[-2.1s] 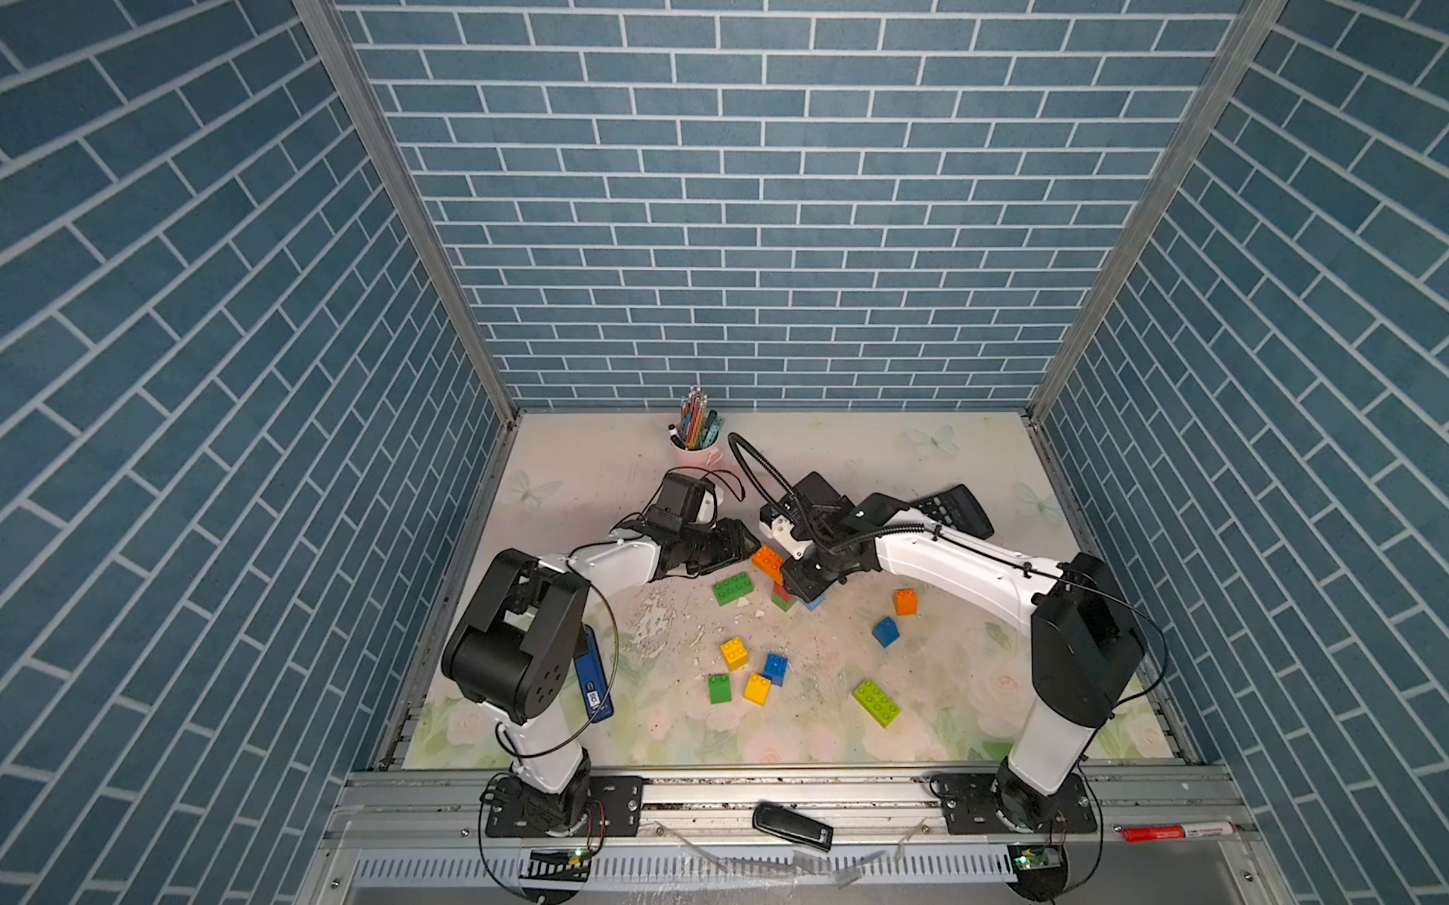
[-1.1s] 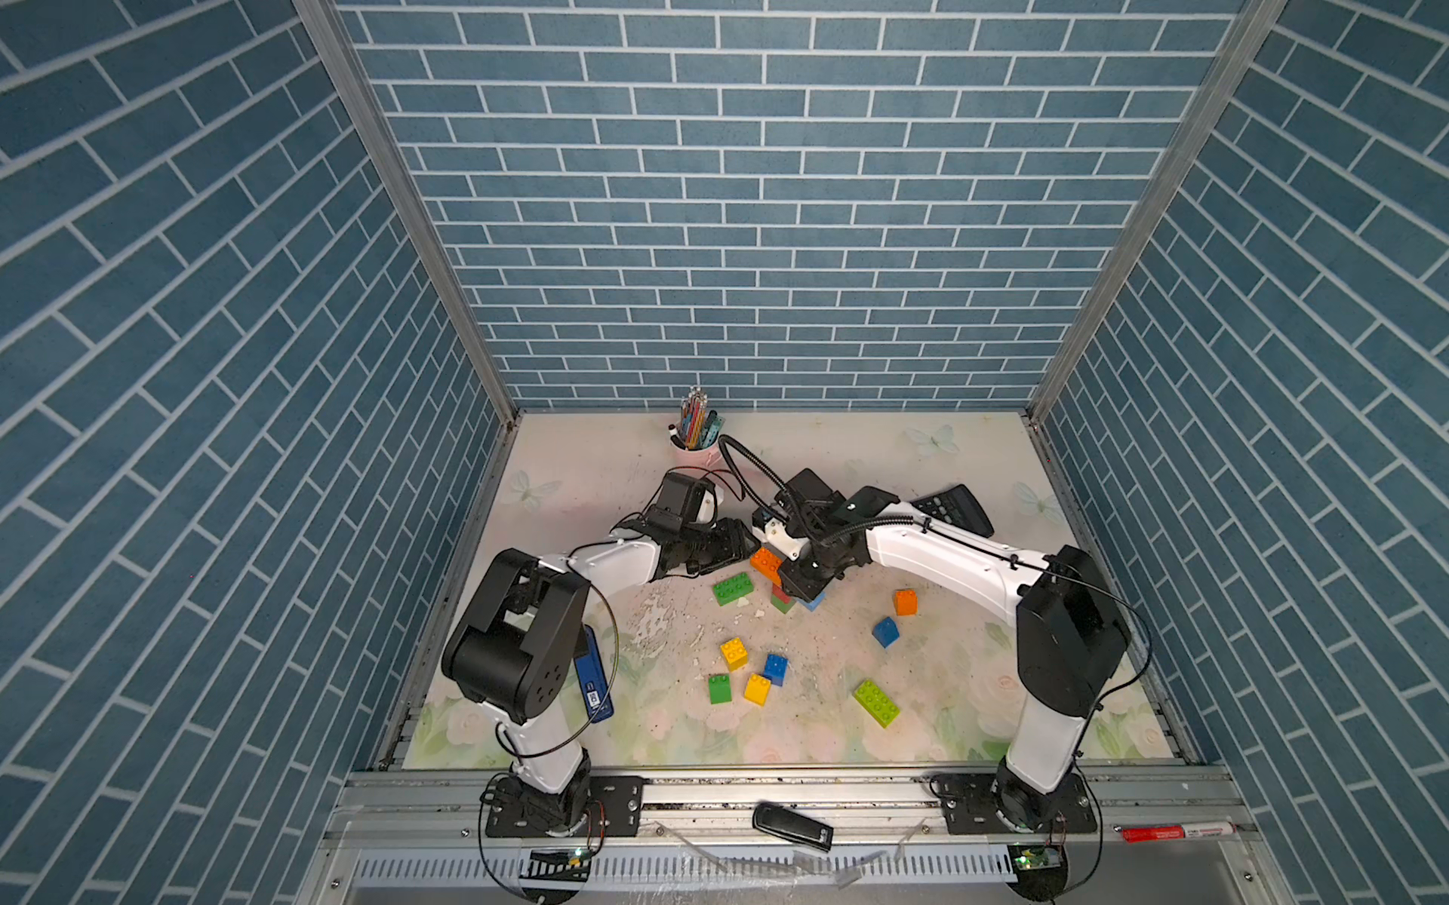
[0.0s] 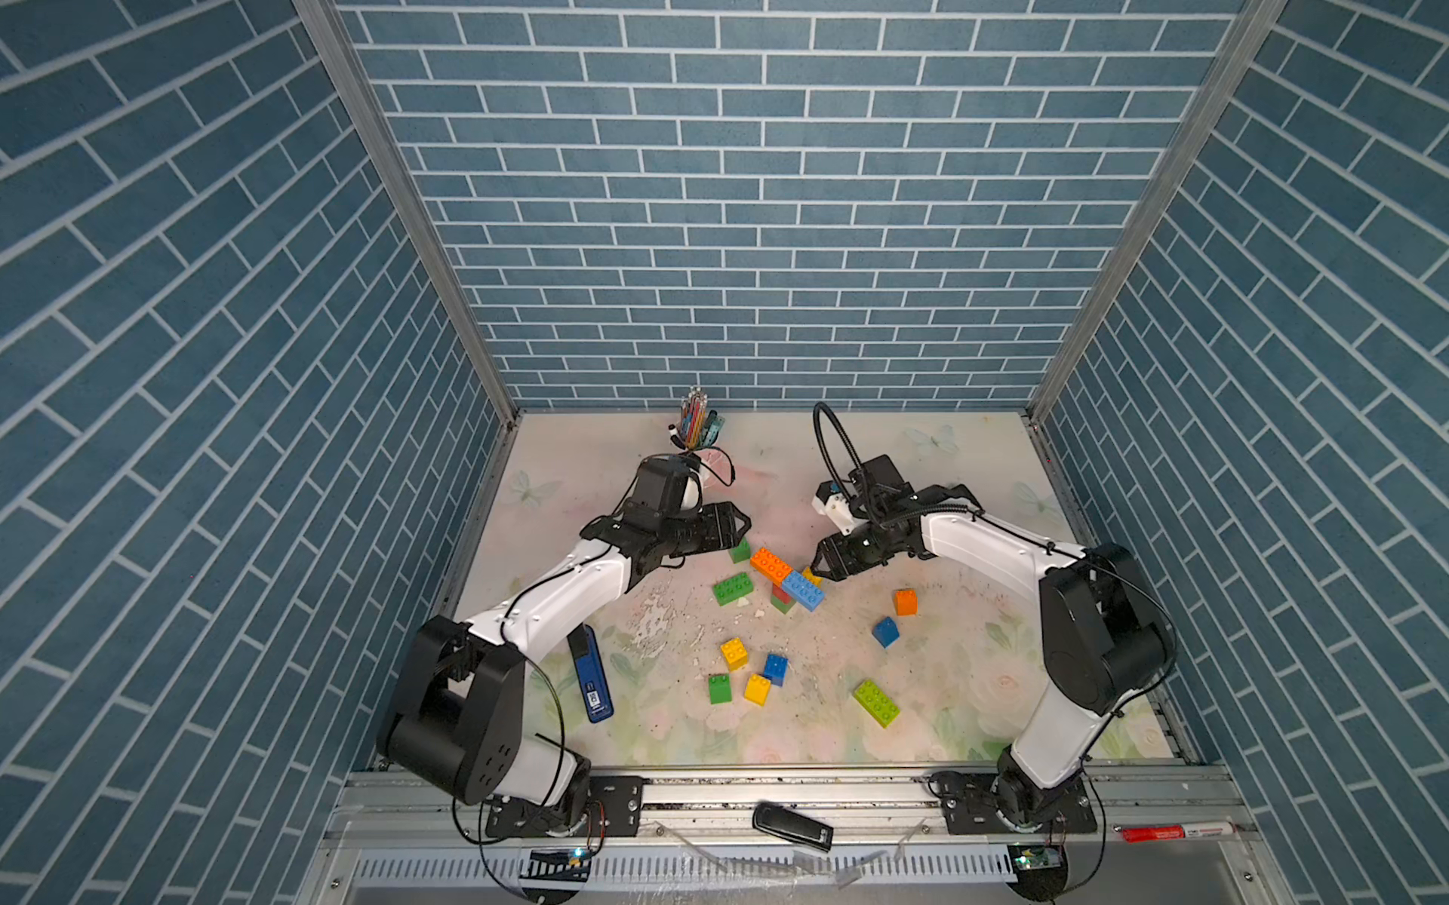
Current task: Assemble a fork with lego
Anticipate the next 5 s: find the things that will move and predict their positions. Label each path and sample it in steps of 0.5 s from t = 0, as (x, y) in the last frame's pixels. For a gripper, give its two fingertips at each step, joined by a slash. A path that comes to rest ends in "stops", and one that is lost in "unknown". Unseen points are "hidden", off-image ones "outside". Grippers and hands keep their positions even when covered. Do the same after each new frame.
small yellow lego brick: (813, 577) (813, 577) hidden hidden (827, 576) (838, 575) hidden hidden (808, 545) (790, 564) (786, 567)
robot's right gripper: (812, 571)/(835, 562) (804, 582)/(827, 571) (803, 586)/(824, 574) (808, 582)/(824, 573) (816, 575)/(829, 567) (837, 574)/(851, 566) (845, 580)/(859, 571) (848, 568)/(863, 560) (796, 551)/(808, 539) (787, 570)/(798, 557) (786, 574)/(797, 561)

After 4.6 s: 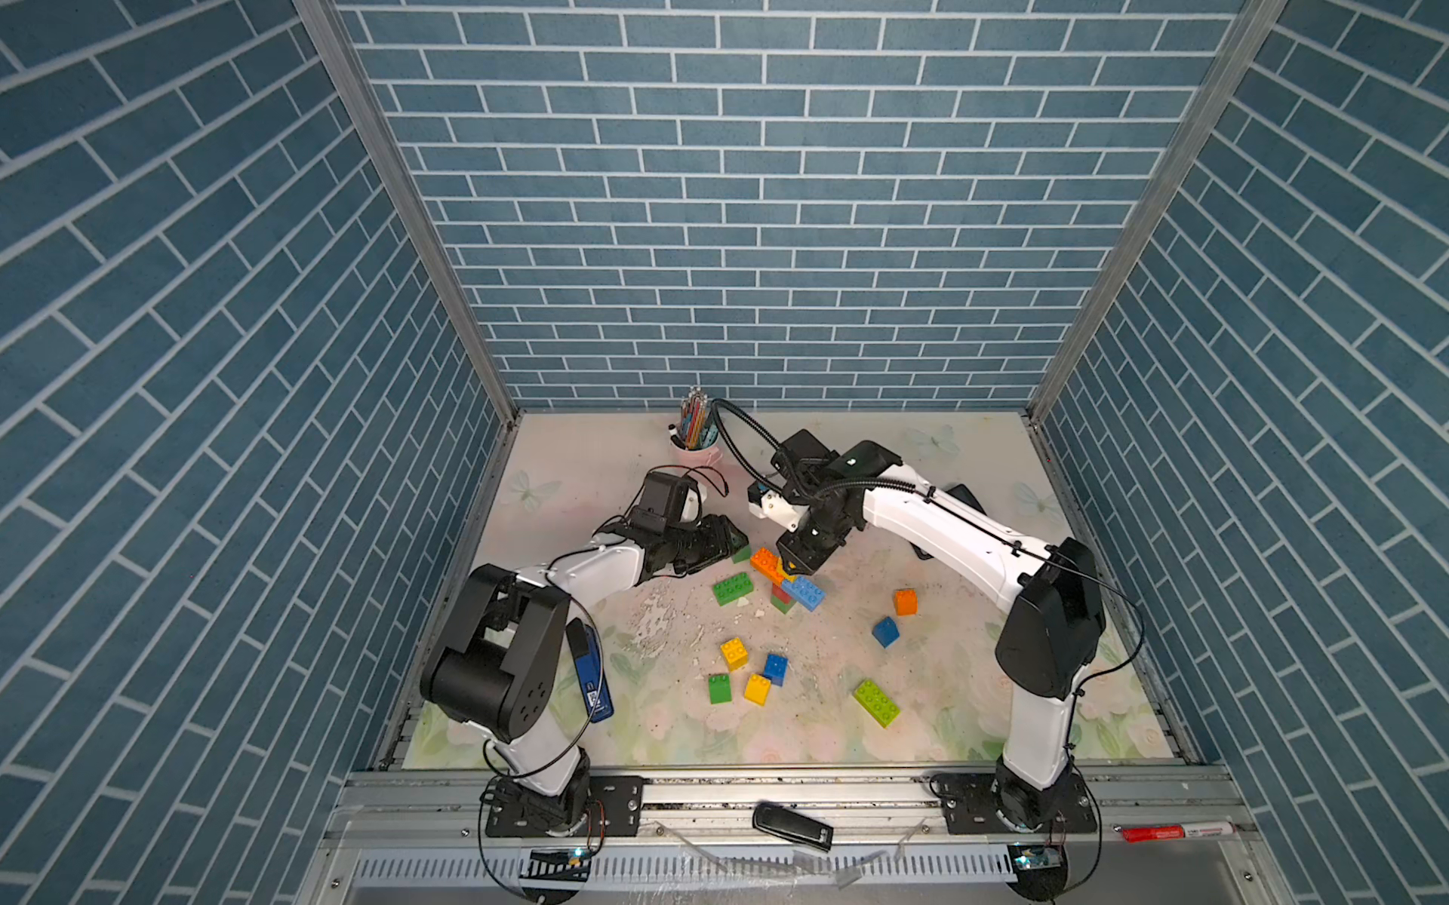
robot's right gripper: (787, 571)/(799, 558) (785, 574)/(797, 561) (785, 575)/(797, 562) (784, 577)/(796, 564) (788, 576)/(801, 563) (787, 578)/(801, 566) (788, 578)/(801, 566) (781, 579)/(802, 561) (801, 558)/(835, 538) (859, 622)/(890, 612) (869, 631)/(895, 625)

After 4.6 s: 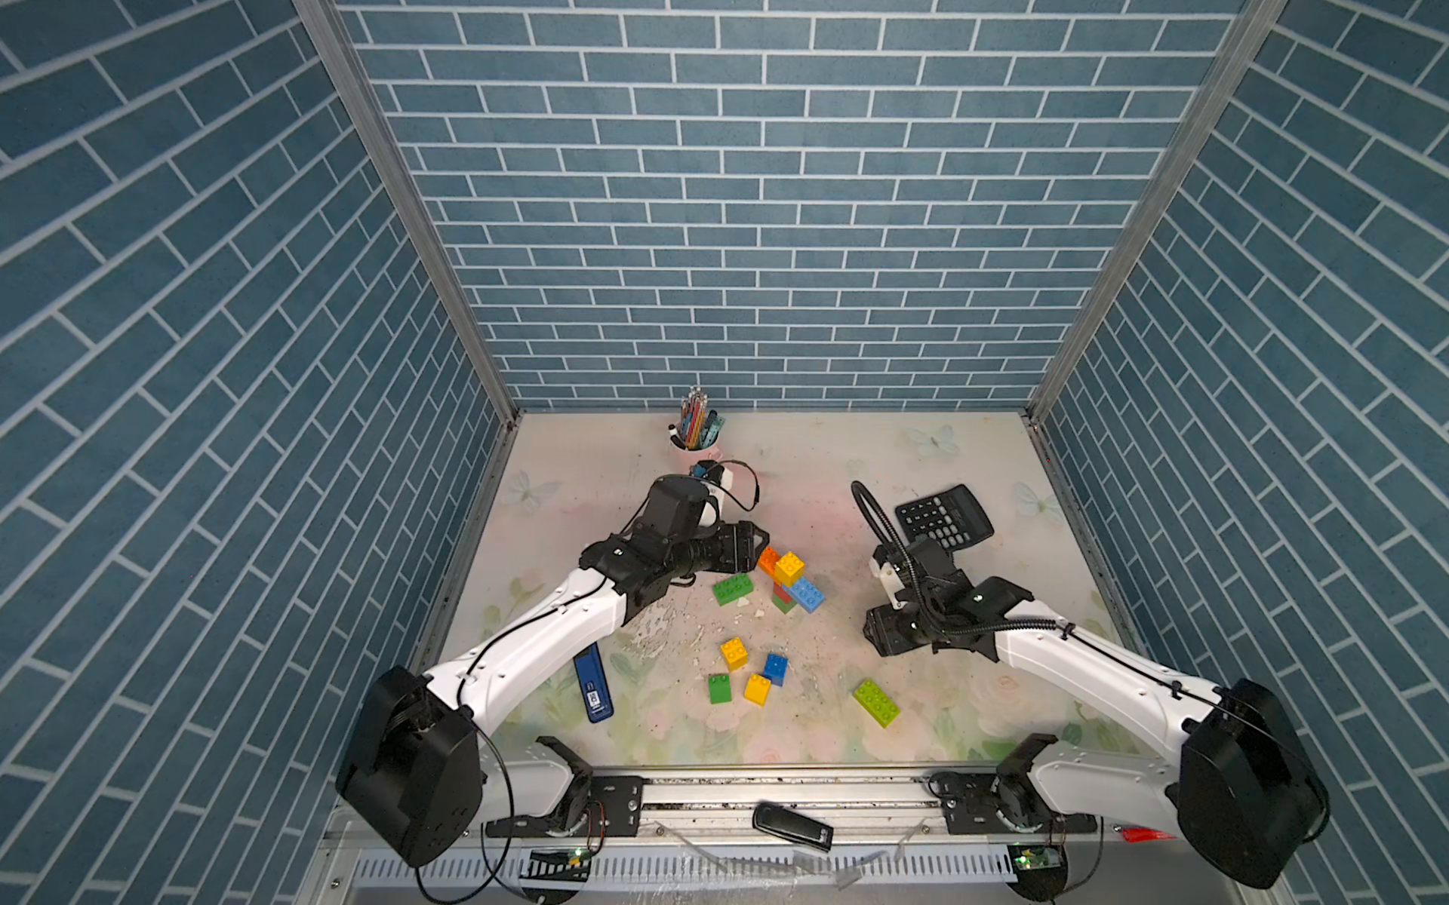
robot's left gripper: (732, 535)/(767, 538) (738, 533)/(772, 536) (743, 530)/(775, 533) (743, 531)/(776, 534) (743, 530)/(775, 532) (730, 528)/(759, 526) (744, 535)/(772, 533) (766, 539)/(790, 541) (779, 551)/(795, 553) stops
robot's right gripper: (866, 632)/(897, 623) (869, 632)/(894, 626) (873, 632)/(895, 627) (875, 627)/(898, 622) (875, 618)/(892, 614) (856, 593)/(873, 589) (860, 587)/(876, 583) (848, 550)/(864, 546) (849, 560)/(864, 555) (835, 577)/(850, 569) (833, 584)/(848, 574)

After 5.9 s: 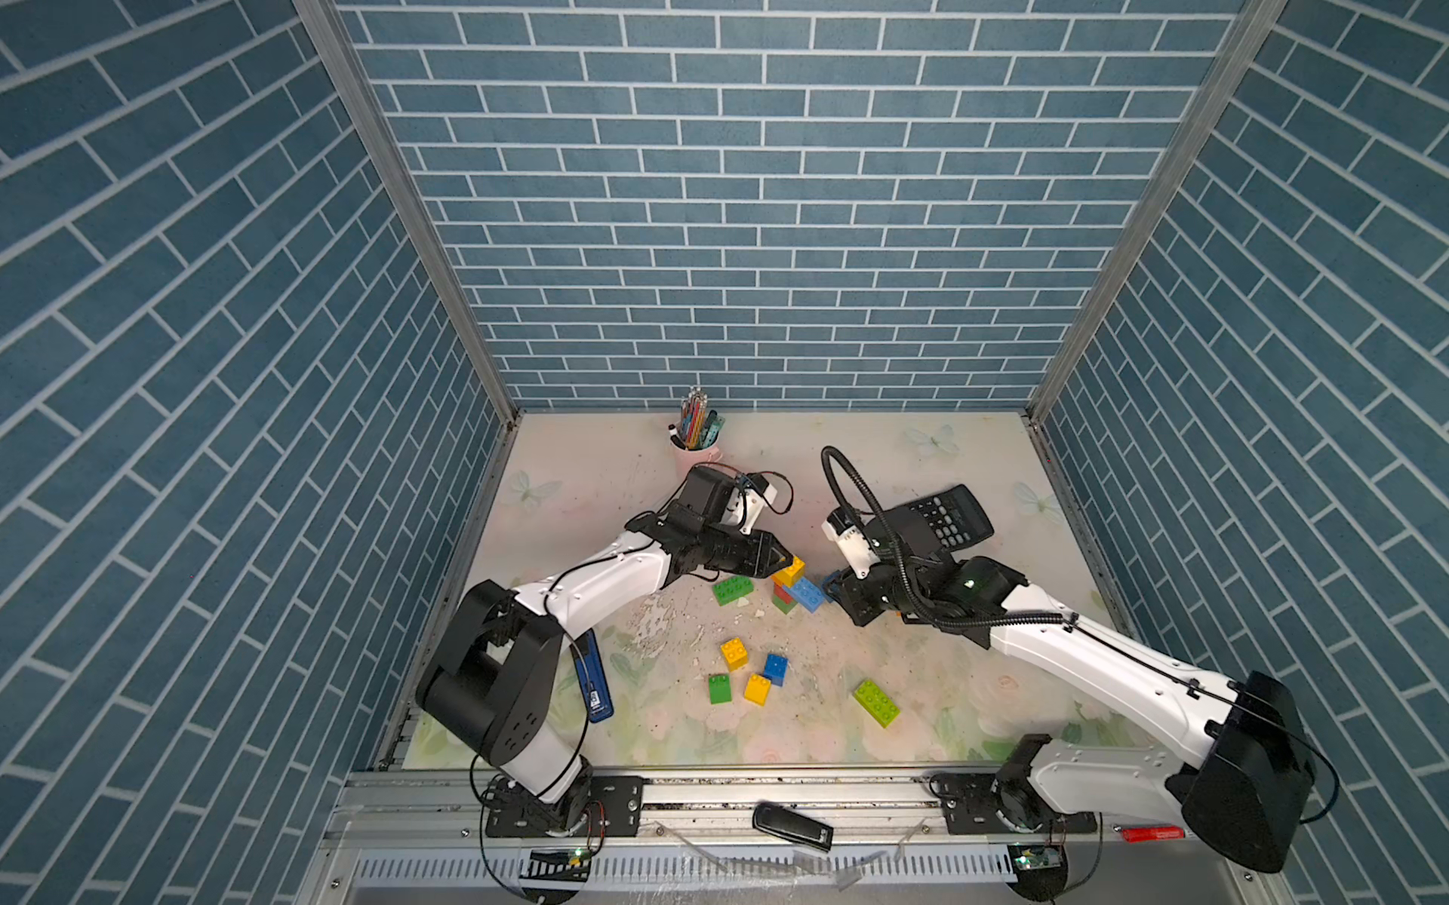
small blue lego brick: (835, 586) (821, 588) (815, 586) (815, 586) (813, 586) stops
robot's right gripper: (825, 588)/(840, 579) (811, 592)/(825, 582) (806, 592)/(819, 580) (807, 595)/(820, 583) (806, 593)/(818, 582) (807, 594)/(819, 582) (805, 595)/(818, 582) (793, 589)/(829, 560) (815, 559)/(843, 572) (806, 559)/(824, 580) (799, 562)/(810, 581)

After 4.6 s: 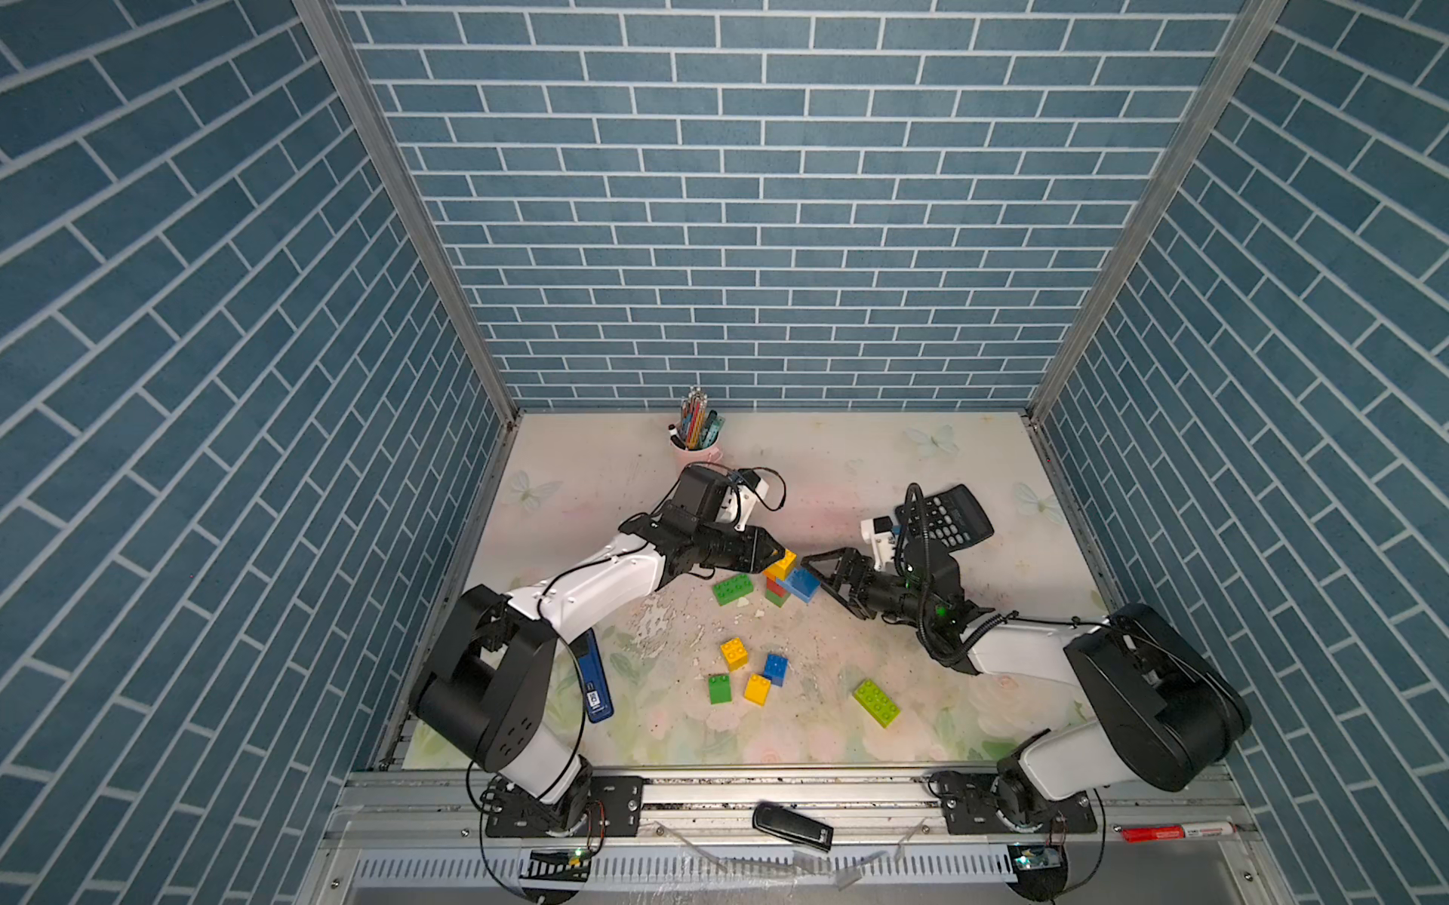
robot's right gripper: (804, 561)/(821, 582) (799, 562)/(809, 580) (799, 573)/(809, 592) (800, 573)/(807, 589) (800, 574)/(807, 588) (812, 562)/(836, 580) (881, 596)/(924, 598) (892, 612)/(924, 612) (895, 603)/(923, 603) stops

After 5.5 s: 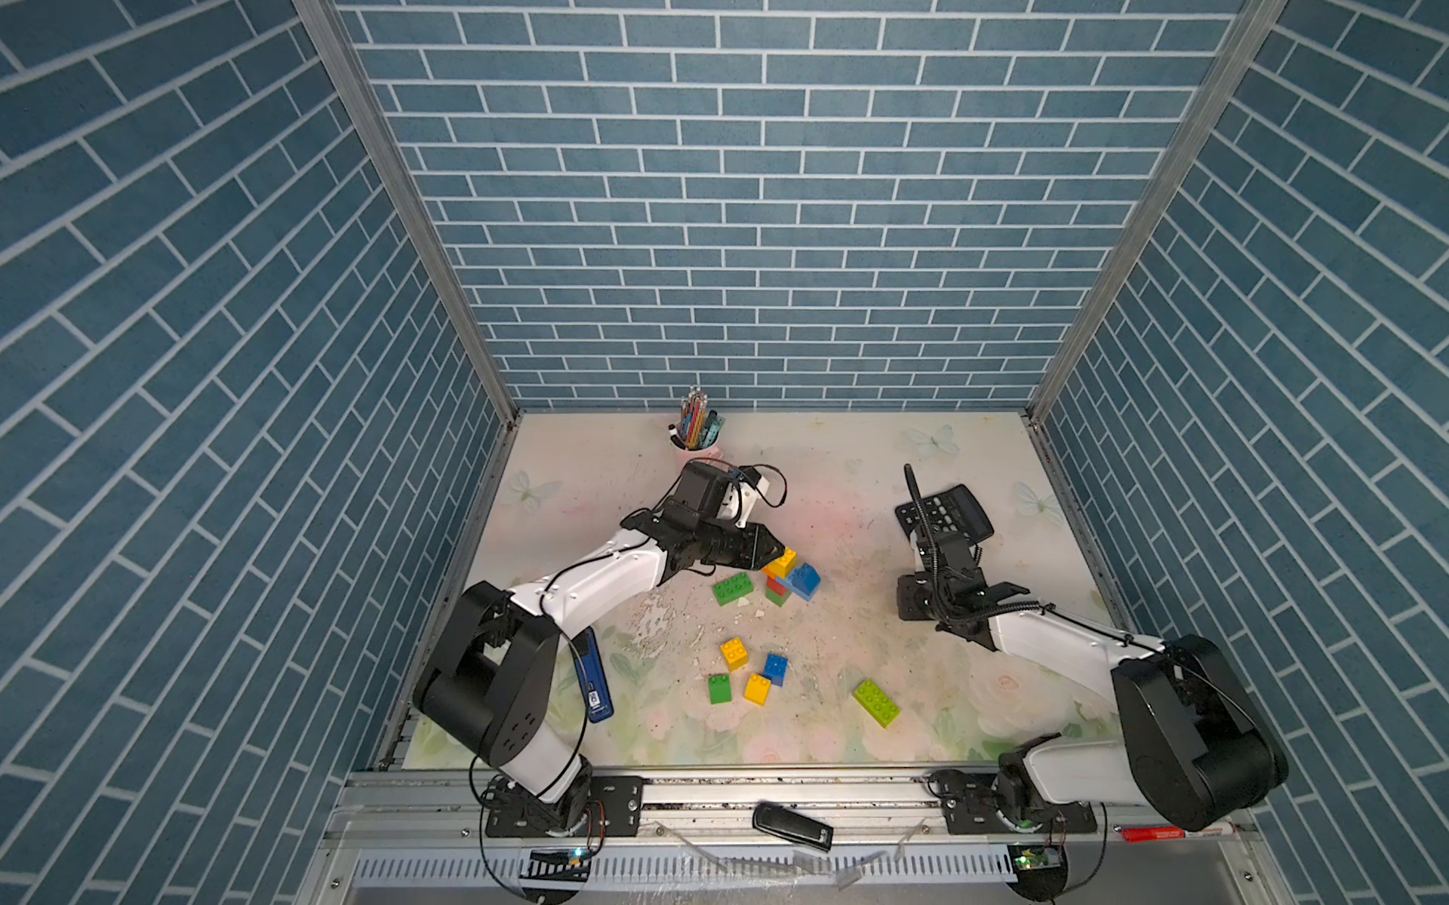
small blue lego brick: (804, 579) (804, 579) (804, 579) (804, 579) (804, 579) (804, 579) (806, 575) (810, 568) (812, 560) (809, 554) (801, 550)
small orange lego brick: hidden hidden hidden (858, 606) (849, 616) (809, 630) (812, 614) (825, 600) (835, 582) (835, 571) (829, 561)
robot's left gripper: (774, 550)/(782, 552) (774, 550)/(782, 552) (773, 550)/(783, 552) (771, 550)/(783, 551) (769, 533)/(783, 533) (773, 525)/(782, 524) (766, 535)/(776, 535) (758, 546)/(767, 546) (749, 561)/(758, 561) (749, 578)/(758, 578) (765, 595)/(774, 595)
robot's right gripper: (899, 592)/(918, 592) (898, 595)/(919, 595) (900, 590)/(918, 590) (851, 601)/(867, 598) (840, 609)/(855, 603) (793, 625)/(806, 614) (799, 610)/(813, 600) (813, 593)/(829, 585) (827, 575)/(843, 570) (826, 562)/(842, 559) (819, 555)/(835, 552)

